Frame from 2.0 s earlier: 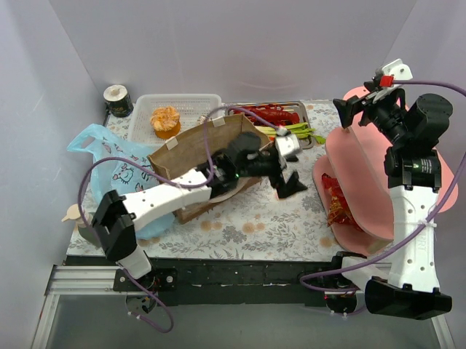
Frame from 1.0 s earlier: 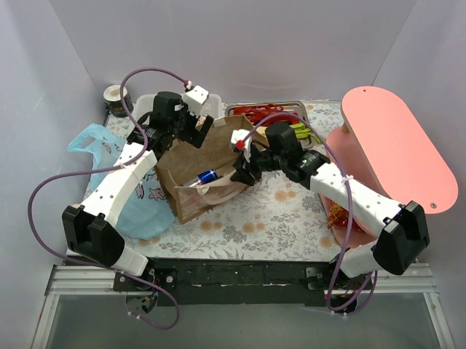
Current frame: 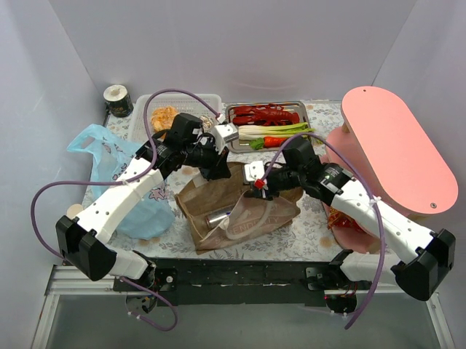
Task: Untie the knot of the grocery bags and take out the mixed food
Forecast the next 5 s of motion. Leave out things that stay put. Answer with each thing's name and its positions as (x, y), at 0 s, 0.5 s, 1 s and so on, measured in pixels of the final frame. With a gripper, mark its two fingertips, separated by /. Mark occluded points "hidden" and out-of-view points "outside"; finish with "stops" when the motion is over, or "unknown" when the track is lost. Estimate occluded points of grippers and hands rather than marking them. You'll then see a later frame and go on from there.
brown burlap tote bag: (237, 207) (242, 201) (244, 202) (245, 205) (246, 204) (246, 204) (247, 196) (247, 189) stops
clear water bottle with green label: hidden (234, 209) (235, 209) (236, 208) (237, 209) (239, 210) (240, 202) (275, 145) (332, 69) (385, 57) (398, 60)
blue and silver drink can: (223, 216) (225, 200) (228, 194) (229, 193) (230, 194) (231, 195) hidden hidden (234, 203) stops
robot's left gripper: (230, 174)/(231, 174) (233, 161)/(233, 162) (237, 158)/(238, 158) (243, 167)/(243, 168) (244, 165)/(245, 166) (244, 163)/(245, 163) (240, 152)/(241, 153) (233, 145)/(234, 145) (237, 148)/(238, 148) (241, 149)/(242, 150) (243, 152)/(244, 154)
robot's right gripper: (244, 196)/(242, 185) (243, 180)/(241, 163) (252, 229)/(248, 220) (244, 214)/(242, 206) (242, 217)/(236, 200) (240, 210)/(239, 206) (241, 200)/(240, 191) (266, 179)/(267, 166) (333, 72)/(347, 66) (402, 48)/(418, 46) (392, 61)/(405, 59)

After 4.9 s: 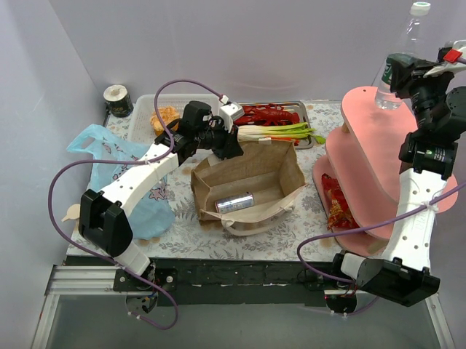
brown burlap tote bag: (248, 187) (248, 187) (248, 187) (248, 187) (248, 187) (248, 187) (248, 187) (246, 192) (247, 198) (248, 200) (246, 188)
clear water bottle with green label: (400, 59) (387, 67) (390, 76) (393, 80) stops
blue and silver drink can: (234, 203) (234, 203) (234, 203) (234, 203) (234, 203) (234, 203) (234, 203) (236, 201) (237, 199) (237, 200) (248, 188)
robot's left gripper: (242, 152)/(244, 153) (242, 153)/(244, 154) (242, 153)/(244, 155) (243, 154)/(245, 156) (247, 157)/(249, 159) (247, 158)/(248, 159) (246, 157)/(246, 158) (247, 153)/(247, 154) (247, 166)/(248, 167) (249, 163)/(250, 164) (247, 159)/(248, 160)
robot's right gripper: (398, 58)/(412, 57) (384, 65)/(397, 63) (383, 77)/(402, 74) (379, 84)/(410, 81) (380, 99)/(419, 97) (329, 151)/(346, 133) (265, 116)/(268, 110) (262, 232)/(262, 231) (246, 207)/(245, 198) (239, 210)/(235, 194) (235, 203)/(231, 191)

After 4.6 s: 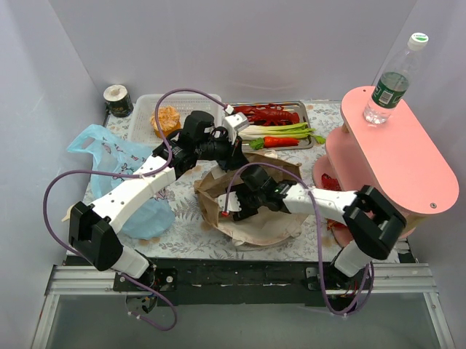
brown burlap tote bag: (248, 200) (246, 187) (244, 173) (245, 171) (245, 171) (246, 175) (247, 180) stops
blue and silver drink can: (237, 200) (250, 186) (263, 173) (356, 97) (406, 126) (401, 130) (400, 127) hidden (419, 131) (422, 139) (424, 148)
robot's left gripper: (249, 163)/(250, 164) (247, 159)/(248, 159) (237, 144)/(237, 144) (237, 144)/(238, 144) (243, 146)/(244, 146) (251, 154)/(252, 155) (253, 156)/(254, 156) (253, 157)/(254, 158) (253, 158)/(254, 159) (255, 158)/(256, 159) (256, 161)/(257, 161)
robot's right gripper: (239, 210)/(234, 194) (236, 204)/(233, 192) (260, 183)/(263, 165) (348, 93)/(372, 77) (398, 125)/(426, 120) (387, 134)/(411, 130) (394, 122)/(418, 120) (404, 123)/(429, 125) (409, 125)/(433, 130) (412, 132)/(436, 138) (396, 138)/(437, 147)

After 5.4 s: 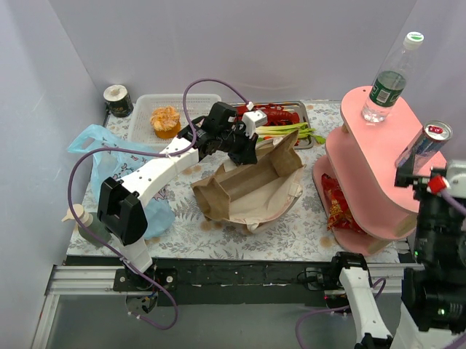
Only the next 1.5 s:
brown burlap tote bag: (248, 182) (248, 181) (235, 179) (225, 177)
robot's left gripper: (256, 161)/(257, 162) (254, 159)/(254, 159) (226, 159)/(227, 160) (191, 143)/(215, 157)
robot's right gripper: (416, 146)/outside (348, 141)/(392, 115) (359, 75)/(394, 51) (263, 36)/(292, 7)

